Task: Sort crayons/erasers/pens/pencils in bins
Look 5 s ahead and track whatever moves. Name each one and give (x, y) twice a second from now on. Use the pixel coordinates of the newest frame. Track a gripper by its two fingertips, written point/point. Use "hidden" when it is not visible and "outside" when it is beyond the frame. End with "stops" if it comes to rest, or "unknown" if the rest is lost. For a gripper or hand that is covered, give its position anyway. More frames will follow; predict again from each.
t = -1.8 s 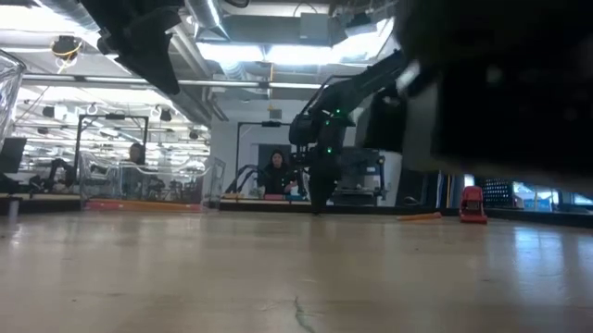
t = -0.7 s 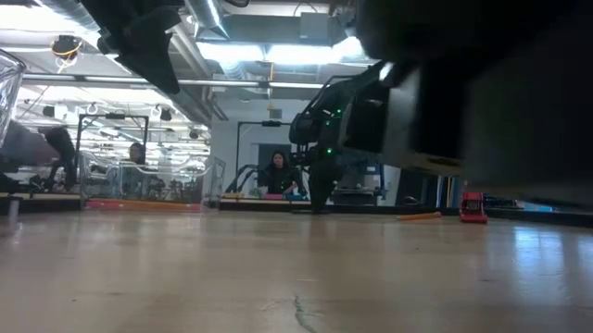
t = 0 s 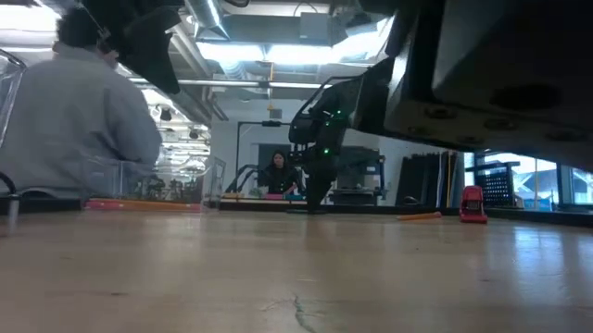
dark crayon: (307, 212) (308, 203) (319, 153) (330, 102) (337, 72) hidden hidden hidden hidden hidden hidden
robot's left gripper: (172, 91)/(177, 91) (171, 92)/(176, 93) (170, 92)/(175, 93) (172, 91)/(175, 93) (172, 91)/(174, 93) (183, 84)/(184, 86) (212, 59)/(213, 58) (230, 36)/(229, 32) (229, 35)/(227, 31) (229, 35)/(227, 31) (226, 40)/(224, 35)
robot's right gripper: (308, 213)/(308, 213) (312, 207)/(312, 207) (307, 170)/(308, 170) (324, 122)/(324, 123) (353, 52)/(352, 54) outside (551, 9)/(550, 13) outside outside outside outside

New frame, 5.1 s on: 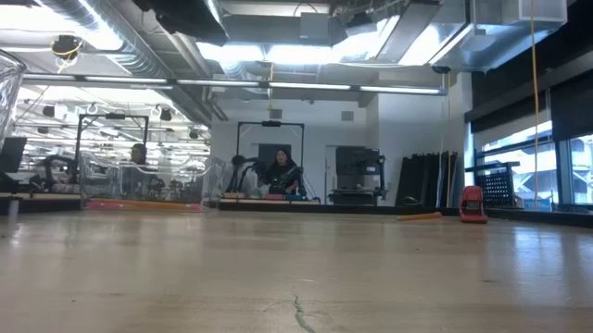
robot's left gripper: (224, 42)/(223, 36) (225, 41)/(224, 35) (227, 39)/(226, 33) (227, 39)/(226, 33) (227, 39)/(226, 33) (233, 51)/(234, 46) (234, 52)/(235, 48) (231, 56)/(231, 51) stops
robot's right gripper: outside (581, 30)/(577, 41) (505, 90)/(500, 95) (559, 166)/(548, 168) outside/(587, 210) outside/(587, 217) outside/(587, 234) outside/(584, 233) outside/(589, 232) (572, 192)/(559, 197) (567, 191)/(580, 193)

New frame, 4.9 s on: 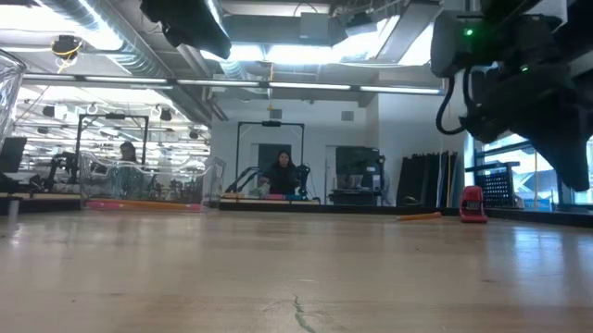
black pen: hidden hidden hidden hidden (588, 235) (581, 233) (576, 231) (576, 231) (576, 231) (574, 231) (567, 229)
robot's left gripper: (229, 55)/(228, 49) (229, 55)/(228, 49) (227, 57)/(226, 52) (226, 58)/(226, 53) (225, 59)/(224, 54) (223, 61)/(222, 56) (223, 61)/(222, 56) (223, 61)/(223, 56) (226, 66)/(226, 61) stops
robot's right gripper: (577, 190)/(585, 194) outside outside outside outside (518, 230)/(537, 240) (462, 191)/(465, 204) (530, 219)/(517, 221) (545, 233)/(530, 231) (549, 242)/(536, 239) (538, 240)/(535, 239)

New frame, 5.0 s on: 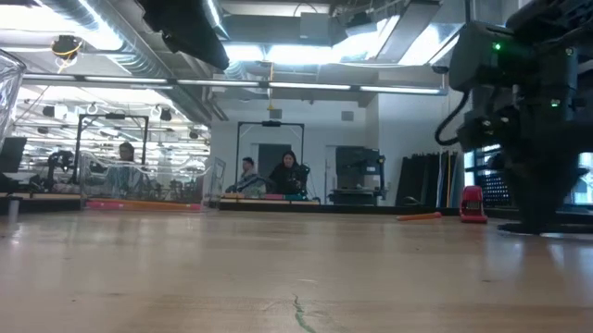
black pen: (567, 229) (527, 228) (519, 228) (519, 228) (519, 228) (518, 228) (517, 228) (516, 228) (518, 228) (460, 207) (374, 166)
robot's left gripper: (226, 66)/(227, 61) (226, 66)/(226, 62) (225, 67)/(225, 62) (225, 67)/(225, 62) (225, 67)/(225, 62) (225, 67)/(225, 62) (225, 67)/(225, 62) (225, 67)/(225, 62) (225, 67)/(225, 62) (225, 67)/(225, 62) (209, 71)/(207, 67)
robot's right gripper: (538, 240)/(535, 239) (470, 217)/(470, 218) (427, 167)/(427, 167) (441, 164)/(443, 165) (444, 189)/(452, 189) (469, 237)/(474, 232) (471, 240)/(473, 237) (473, 241)/(473, 238) (471, 240)/(471, 239) (420, 213)/(421, 212) (338, 154)/(340, 155)

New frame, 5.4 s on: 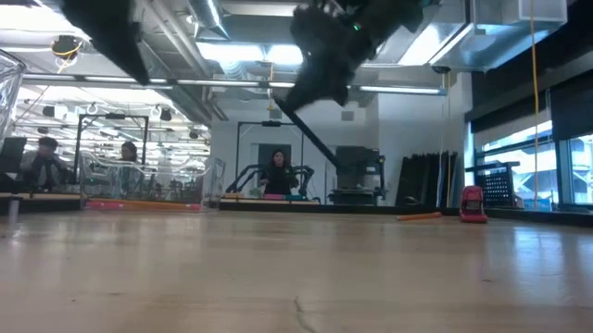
black pen: (309, 135) (246, 51) (230, 23) (220, 4) (219, 3) (220, 3) (220, 4) (205, 12) (124, 33) hidden hidden
robot's left gripper: (151, 83)/(148, 79) (76, 74)/(70, 66) (146, 20)/(140, 12) outside outside outside outside outside (162, 22)/(161, 21) outside outside
robot's right gripper: (284, 112)/(286, 114) (233, 19)/(235, 24) outside outside outside outside outside outside outside outside outside/(228, 2)

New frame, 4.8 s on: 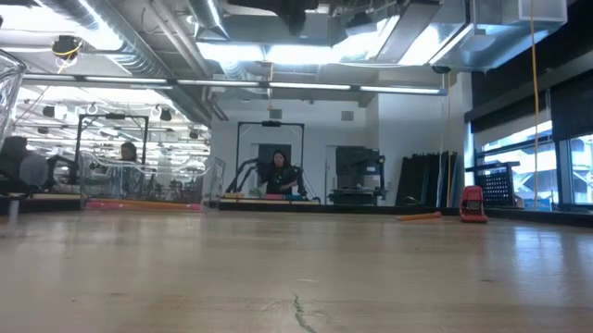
robot's right gripper: outside outside/(242, 9) outside/(242, 10) outside/(243, 11) (251, 27)/(250, 48) (315, 99)/(316, 107) (361, 143)/(364, 146) (370, 176)/(373, 177) (396, 193)/(391, 191) (399, 212)/(394, 208) (404, 222)/(399, 218)

